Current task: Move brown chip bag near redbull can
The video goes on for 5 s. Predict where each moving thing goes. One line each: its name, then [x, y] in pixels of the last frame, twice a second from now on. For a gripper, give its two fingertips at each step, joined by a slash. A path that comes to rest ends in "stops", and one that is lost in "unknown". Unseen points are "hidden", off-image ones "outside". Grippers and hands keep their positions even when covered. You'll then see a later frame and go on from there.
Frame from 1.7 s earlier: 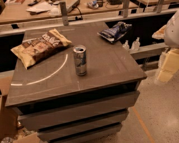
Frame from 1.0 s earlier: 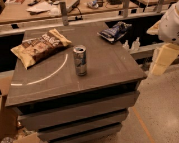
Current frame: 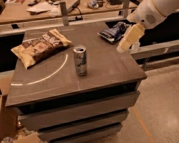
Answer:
robot gripper: [119, 51]/[127, 18] [111, 45]/[123, 14] [103, 38]/[119, 9] [97, 37]/[113, 9] [91, 35]/[108, 8] [86, 34]/[104, 8] [83, 33]/[100, 9] [81, 32]/[97, 10] [80, 32]/[96, 11] [77, 33]/[93, 13] [76, 33]/[92, 14]

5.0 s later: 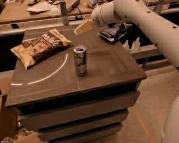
brown chip bag: [41, 48] [41, 48] [41, 48] [41, 48] [41, 48] [40, 48] [39, 47] [41, 45] [50, 44] [56, 44] [59, 47]
robot gripper: [76, 33]/[92, 14] [71, 40]/[86, 21] [64, 46]/[78, 27] [58, 50]/[72, 31] [56, 50]/[68, 33] [56, 48]/[62, 38] [57, 46]/[59, 41] [60, 44]/[61, 42] [68, 43]/[69, 41] [75, 43]/[75, 41] [79, 46]/[78, 44]

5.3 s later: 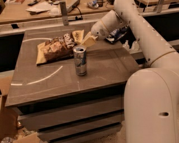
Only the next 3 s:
brown chip bag: [61, 48] [67, 52] [69, 53] [70, 54] [70, 55] stops
robot gripper: [81, 48]/[81, 45] [87, 52]/[86, 50] [89, 54]/[88, 51] [90, 53]/[89, 50] [93, 55]/[92, 45] [99, 55]/[97, 35] [106, 49]/[106, 24]

